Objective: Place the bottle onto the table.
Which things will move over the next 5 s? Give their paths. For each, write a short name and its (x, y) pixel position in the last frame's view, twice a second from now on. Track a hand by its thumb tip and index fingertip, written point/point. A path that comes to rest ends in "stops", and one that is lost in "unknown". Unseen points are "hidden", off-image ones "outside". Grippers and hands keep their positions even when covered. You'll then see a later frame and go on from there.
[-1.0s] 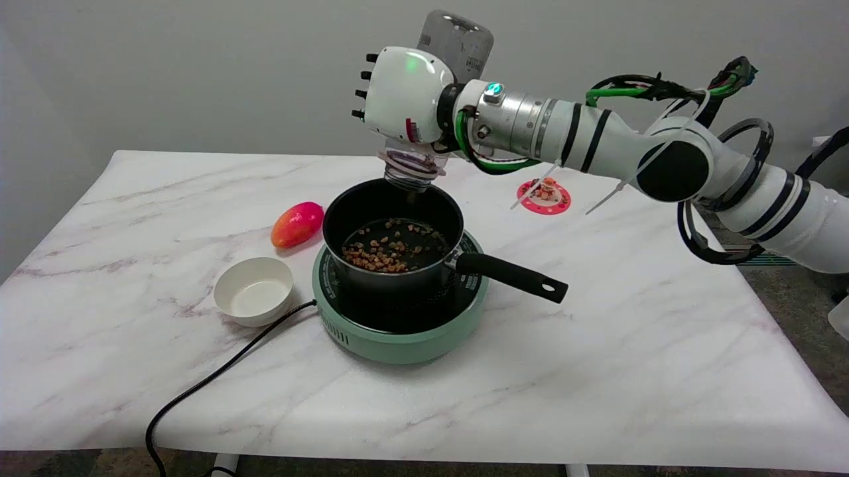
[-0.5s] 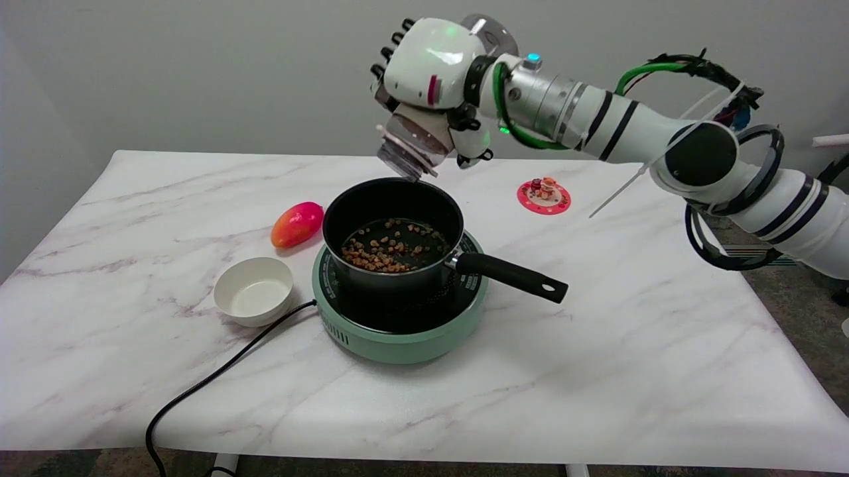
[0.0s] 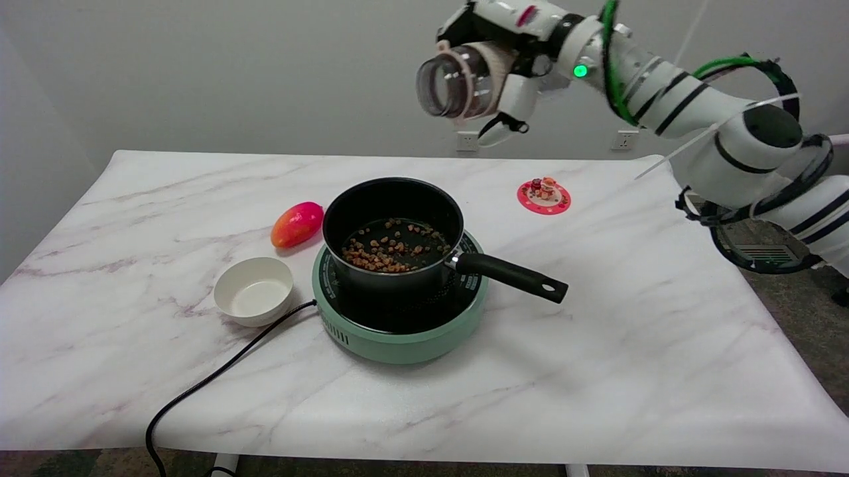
clear bottle with beige sleeve: (496, 77) (586, 101) (649, 140) (649, 165) (628, 183) (614, 187) (613, 192) (620, 208) (626, 217) stops
five-fingered robot hand: (482, 140)/(451, 56) (560, 142)/(568, 75) (622, 162)/(642, 114) (620, 178)/(646, 139) (598, 192)/(628, 156) (582, 195)/(615, 160) (580, 196)/(614, 164) (599, 217)/(623, 174) (622, 240)/(627, 173) (632, 248)/(631, 171) (653, 257)/(659, 180)

